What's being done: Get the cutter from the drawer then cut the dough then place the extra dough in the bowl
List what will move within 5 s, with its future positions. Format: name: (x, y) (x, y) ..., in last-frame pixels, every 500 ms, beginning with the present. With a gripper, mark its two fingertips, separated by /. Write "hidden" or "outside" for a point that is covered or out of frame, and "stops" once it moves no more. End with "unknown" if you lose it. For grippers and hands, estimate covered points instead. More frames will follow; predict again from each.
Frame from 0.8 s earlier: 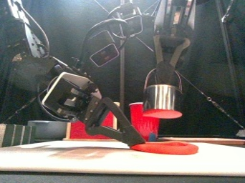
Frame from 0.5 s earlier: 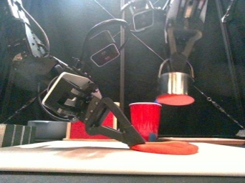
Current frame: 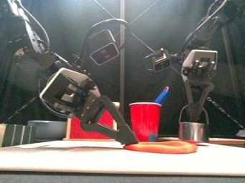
red dough ring: (161, 147) (161, 145) (147, 136) (128, 140) (124, 144) (124, 145) (124, 145) (125, 145) (125, 146) (114, 130) (105, 85)
robot's left gripper: (124, 128)/(120, 128) (126, 116)/(123, 115) (120, 98)/(116, 94) (102, 104)/(94, 97) (112, 115)/(106, 110) (113, 123)/(106, 121) (115, 130)/(108, 129) (116, 135)/(111, 135) (116, 134)/(111, 133) (112, 92)/(108, 88) (101, 62)/(100, 58)
robot's right gripper: (190, 110)/(189, 112) (189, 106)/(187, 114) (183, 102)/(181, 111) (179, 99)/(177, 109) (176, 97)/(175, 107) (176, 98)/(175, 108) (176, 99)/(176, 110) (177, 99)/(176, 110) (177, 100)/(176, 110) (179, 101)/(178, 111) (180, 104)/(179, 114)

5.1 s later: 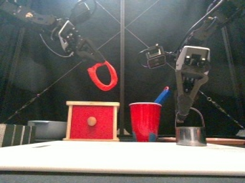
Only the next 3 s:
red dough ring: (103, 76) (70, 84) (53, 103) (53, 119) (56, 116) (56, 114) (54, 121)
robot's left gripper: (96, 60)/(95, 56) (64, 76)/(65, 73) (53, 94)/(54, 92) (57, 107)/(59, 105) (58, 102)/(61, 99) (47, 109)/(58, 99) (49, 106)/(61, 95)
robot's right gripper: (180, 104)/(179, 114) (160, 95)/(159, 104) (126, 49)/(122, 64) (129, 34)/(124, 51) (130, 38)/(126, 55) (129, 39)/(126, 56) (129, 41)/(126, 57)

